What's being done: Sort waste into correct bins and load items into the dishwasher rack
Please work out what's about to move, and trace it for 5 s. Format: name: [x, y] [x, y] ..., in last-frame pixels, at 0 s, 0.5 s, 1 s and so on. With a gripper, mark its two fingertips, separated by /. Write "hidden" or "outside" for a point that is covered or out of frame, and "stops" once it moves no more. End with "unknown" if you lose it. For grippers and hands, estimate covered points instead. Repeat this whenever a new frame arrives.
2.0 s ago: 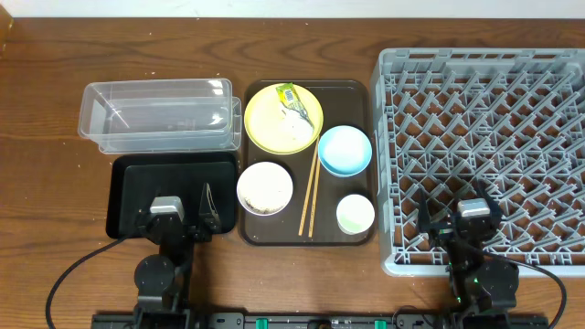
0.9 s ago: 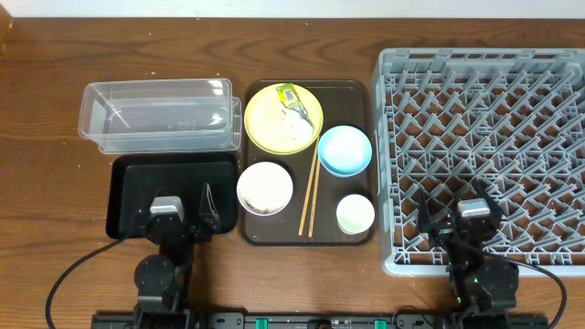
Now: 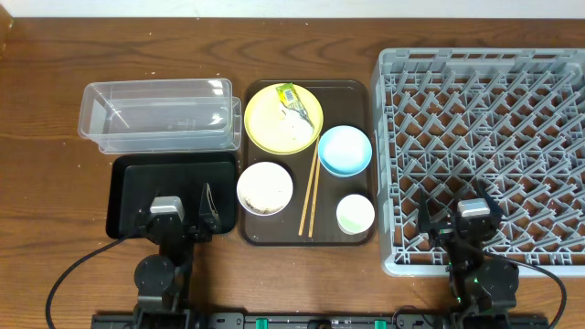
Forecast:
green and silver wrapper: [294, 105] [294, 105] [294, 105] [294, 105] [294, 105] [294, 105] [294, 105] hidden [280, 113] stops
robot's left gripper: [163, 189]/[206, 186] [163, 189]/[206, 185] [166, 193]/[207, 187] [169, 185]/[211, 178] [179, 192]/[221, 185] [186, 147]/[226, 139] [238, 100]/[274, 95] [284, 120]/[315, 119] [295, 126]/[300, 126] [280, 115]/[281, 115] [193, 102]/[215, 93]
robot's right gripper: [421, 190]/[473, 183] [421, 190]/[473, 183] [430, 189]/[483, 186] [436, 182]/[489, 180] [427, 177]/[479, 172] [423, 175]/[474, 170] stops

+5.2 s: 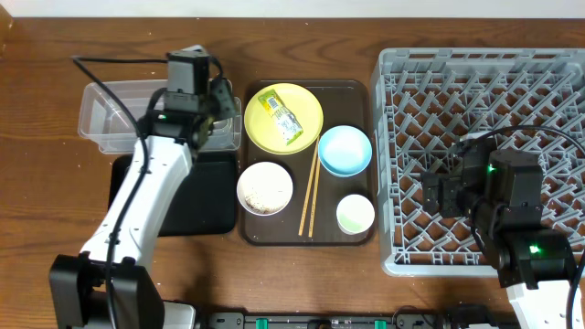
green and silver wrapper: [280, 116] [280, 116] hidden hidden [215, 115] [204, 113] stops
white bowl: [264, 188] [264, 188] [264, 188] [264, 188] [264, 188] [264, 188] [264, 188] [264, 188] [265, 189] [257, 185] [236, 180]
rice leftovers: [264, 195] [264, 195] [264, 195] [264, 195] [264, 195] [264, 195] [264, 195] [264, 195] [265, 195] [257, 192] [232, 189]
robot's left gripper: [208, 99]/[230, 91] [267, 105]/[290, 101] [274, 122]/[293, 120] [282, 116]/[283, 116] [199, 92]/[207, 87] [184, 106]/[204, 90] [232, 148]/[259, 141] [282, 178]/[304, 178] [292, 194]/[296, 194] [289, 194]/[290, 194] [254, 172]/[255, 171]

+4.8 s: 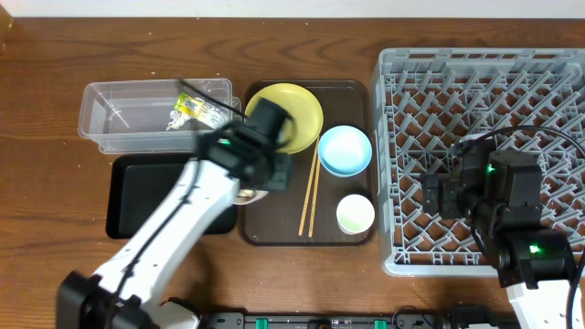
white bowl: [244, 178] [225, 183] [207, 184] [203, 179] [198, 175] [195, 170] [194, 165] [203, 164] [248, 174] [277, 183] [284, 182]
rice leftovers: [243, 186] [216, 195] [194, 203] [191, 204] [188, 206] [186, 205] stops
robot's left gripper: [272, 177]/[273, 177] [234, 176]/[234, 176] [204, 172]/[204, 171] [194, 159]/[194, 158] [193, 156]/[192, 156] [191, 155]/[191, 155] [190, 153]/[190, 152] [193, 152]/[192, 152] [270, 172]/[270, 172] [300, 188]/[302, 189] [293, 179]/[311, 186]

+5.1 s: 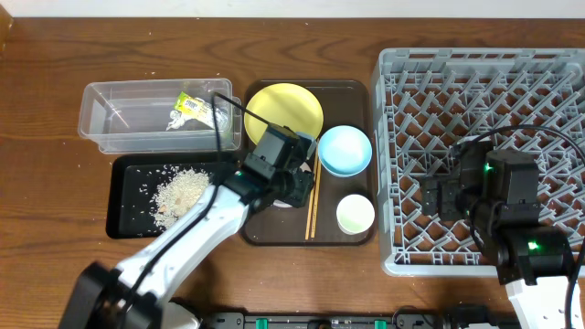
white cup: [355, 214] [354, 214] [348, 201] [339, 176] [330, 150] [330, 142] [339, 151] [347, 159] [351, 162] [353, 157] [375, 147]
robot's left gripper: [295, 178]/[315, 184] [323, 199]/[341, 209] [337, 217]/[339, 218] [318, 177]/[319, 177] [297, 125]/[298, 125] [330, 155]/[331, 154] [332, 158]/[332, 158] [339, 164]/[339, 164] [340, 165]/[340, 165] [335, 165]/[340, 162] [275, 162]/[289, 159]
robot's right gripper: [421, 180]/[472, 175] [421, 180]/[472, 175] [421, 181]/[472, 175] [426, 166]/[478, 161] [371, 188]/[401, 162] [350, 187]/[359, 149] [353, 189]/[352, 144] [352, 183]/[352, 146] [352, 180]/[352, 148] [351, 170]/[354, 147] [364, 158]/[380, 147]

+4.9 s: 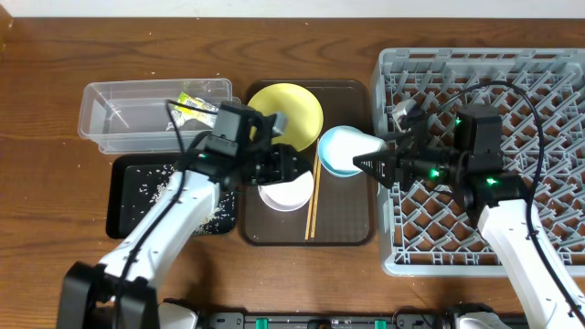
white cup: [357, 151] [422, 139] [476, 184] [499, 213] [491, 216] [490, 212] [490, 212] hidden hidden hidden hidden
robot's left gripper: [294, 168]/[307, 165] [226, 168]/[242, 163] [218, 169]/[235, 163] [218, 169]/[235, 163] [218, 169]/[235, 164] [207, 186]/[225, 179] [204, 188]/[222, 181] stops
robot's right gripper: [357, 159]/[369, 146] [428, 142]/[455, 139] [492, 187]/[522, 200] [496, 203]/[523, 217] [480, 196]/[527, 222] [433, 119]/[470, 117] [349, 132]/[375, 113] [339, 140]/[361, 123] [346, 142]/[355, 136] [359, 148]/[359, 148] [363, 140]/[363, 140]

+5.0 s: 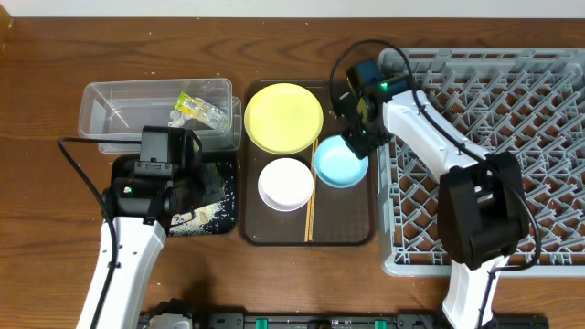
white bowl: [285, 184] [285, 184] [285, 184] [285, 184] [285, 184] [285, 184] [285, 184] [285, 184] [292, 187] [365, 95] [508, 55]
light blue bowl: [341, 162] [380, 126] [419, 91] [436, 75] [421, 90] [405, 105] stops
robot's left gripper: [204, 190]/[222, 183] [204, 190]/[222, 183] [204, 190]/[222, 183] [204, 190]/[222, 183] [204, 190]/[222, 183] [204, 190]/[222, 183] [192, 196]/[211, 188] [178, 198]/[198, 190] stops
robot's right gripper: [362, 144]/[362, 144] [420, 56]/[420, 56] [474, 41]/[474, 41] [445, 73]/[445, 73] [416, 102]/[442, 95] [378, 83]/[414, 78] [314, 151]/[343, 141] [304, 185]/[321, 177] [316, 178]/[316, 178] [406, 85]/[406, 85] [533, 56]/[533, 56]

